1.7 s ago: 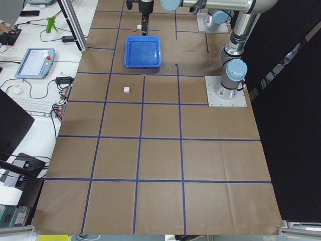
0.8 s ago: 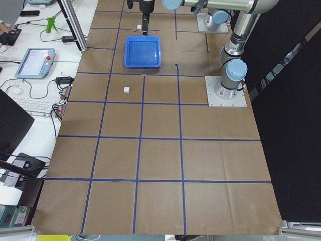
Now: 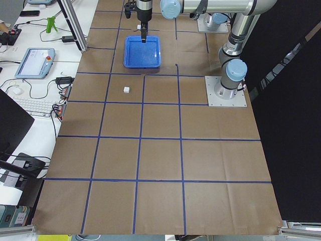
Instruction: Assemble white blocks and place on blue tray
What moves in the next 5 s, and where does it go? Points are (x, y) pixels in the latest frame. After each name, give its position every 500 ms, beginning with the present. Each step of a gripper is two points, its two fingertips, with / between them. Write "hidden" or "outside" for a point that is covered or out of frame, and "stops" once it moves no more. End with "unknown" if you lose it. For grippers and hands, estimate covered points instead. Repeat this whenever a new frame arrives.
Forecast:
white block: (126, 90) (126, 90) (126, 90) (126, 90) (126, 90) (129, 81) (133, 67) (137, 55) (142, 52) stops
white block: (139, 27) (139, 27) (139, 27) (139, 27) (139, 27) hidden hidden hidden hidden hidden (135, 21)
robot's left gripper: (144, 43)/(144, 32) (134, 66)/(135, 55) (126, 86)/(127, 75) (126, 94)/(128, 84) (126, 93)/(127, 88) (124, 87)/(127, 84) (128, 66)/(132, 64) (135, 55)/(139, 54) (141, 53)/(146, 53) stops
robot's right gripper: outside outside outside outside (139, 11)/(128, 12) (141, 21)/(131, 22) (145, 24)/(135, 25) (146, 26)/(136, 27) (144, 27)/(137, 27) (141, 27)/(137, 27) (138, 21)/(134, 21)

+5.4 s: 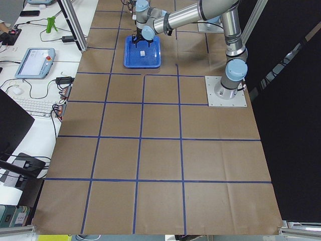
white block: (134, 18) (135, 24) (136, 31) (139, 39) (142, 47) (142, 49) stops
robot's left gripper: (137, 46)/(149, 45) (141, 34)/(154, 33) (148, 36)/(160, 31) (152, 37)/(157, 30) (154, 37)/(154, 28) stops
robot's right gripper: (137, 18)/(133, 17) (138, 23)/(134, 22) (139, 34)/(135, 33) (142, 43)/(138, 43) (145, 48)/(141, 48) stops

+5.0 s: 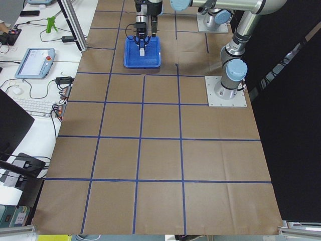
robot's right gripper: (145, 50)/(140, 50) (145, 51)/(141, 51) (145, 51)/(141, 51) (146, 50)/(139, 50) (147, 48)/(137, 48) (144, 44)/(134, 43) (143, 33)/(132, 31) (143, 21)/(134, 18) (146, 10)/(141, 4) outside outside

